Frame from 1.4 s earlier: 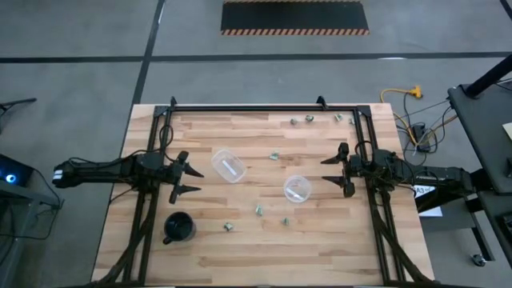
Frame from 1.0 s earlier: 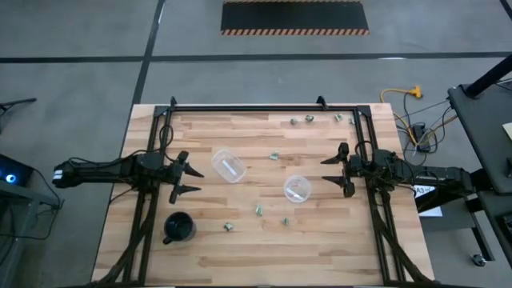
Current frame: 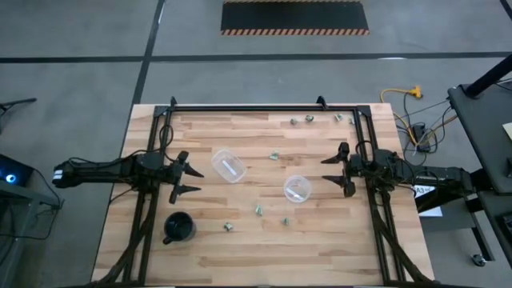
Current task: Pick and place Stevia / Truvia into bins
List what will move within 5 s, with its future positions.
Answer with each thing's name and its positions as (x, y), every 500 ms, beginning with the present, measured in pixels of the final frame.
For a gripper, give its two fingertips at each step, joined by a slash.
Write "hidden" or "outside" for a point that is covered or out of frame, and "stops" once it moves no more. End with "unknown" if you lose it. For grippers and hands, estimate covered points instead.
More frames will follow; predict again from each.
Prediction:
robot's right gripper: (322, 176)/(320, 163) (324, 173)/(322, 160) (369, 157)/(367, 140) (389, 155)/(382, 138) (353, 177)/(342, 161) (323, 207)/(311, 193) (299, 218)/(289, 204) (290, 217)/(281, 203) (287, 224)/(280, 213) (288, 230)/(282, 220) (290, 227)/(284, 218)

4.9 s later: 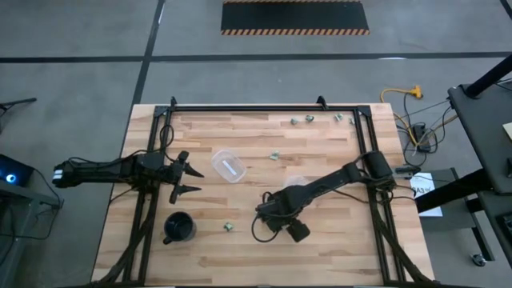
robot's right gripper: (290, 227)/(283, 218) (289, 225)/(286, 220) (286, 215)/(286, 215) (293, 189)/(293, 188) (296, 180)/(296, 180) (297, 177)/(297, 176) (296, 177)/(296, 176) (296, 177)/(296, 177) (296, 178)/(296, 178) (296, 182)/(297, 175) (295, 184)/(297, 172)

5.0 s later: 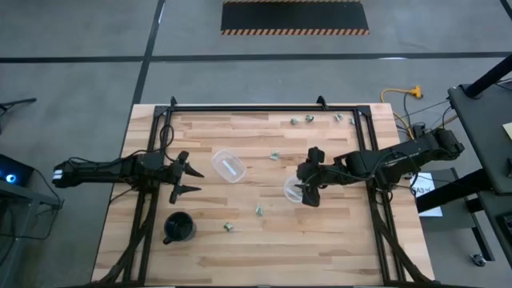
green sweetener packet: (259, 211) (259, 211) (259, 211) (259, 211) (259, 211) (259, 211) (259, 211) (259, 211) (258, 210) (258, 206) (271, 196)
robot's right gripper: (295, 184)/(297, 172) (295, 186)/(297, 170) (289, 195)/(289, 180) (275, 202)/(274, 187) (262, 211)/(260, 198) (258, 216)/(256, 203) (258, 219)/(256, 207) (259, 216)/(258, 209) (259, 213)/(259, 213) (259, 205)/(259, 204) (271, 194)/(271, 194)

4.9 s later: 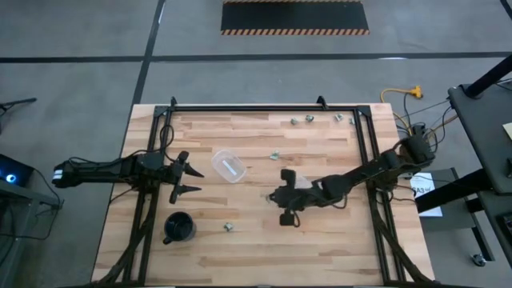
green sweetener packet: (268, 198) (283, 191) (293, 190) (296, 186) (297, 184) (298, 183) (298, 182) (294, 189) stops
robot's right gripper: (268, 196)/(268, 196) (282, 190)/(282, 190) (291, 190)/(291, 190) (294, 186)/(294, 185) (295, 182)/(295, 182) (295, 182)/(295, 181) (295, 182)/(295, 182) (295, 184)/(296, 177) (294, 187)/(296, 173) (291, 174)/(296, 162) (282, 160)/(288, 150)

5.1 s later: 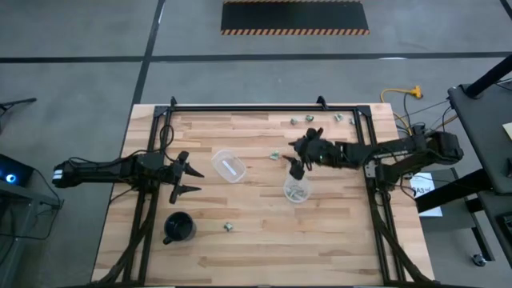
green sweetener packet: (274, 156) (274, 156) (274, 156) (274, 156) (274, 156) (274, 156) (273, 159) (267, 169) (263, 177) (264, 185) (268, 188)
robot's right gripper: (283, 155)/(288, 144) (281, 142)/(287, 132) (277, 152)/(281, 142) (270, 158)/(273, 149) (273, 160)/(275, 151) (273, 159)/(276, 151) (274, 155)/(275, 154) (266, 167)/(266, 166) (262, 178)/(262, 177) (266, 190)/(265, 190) (268, 191)/(267, 190)

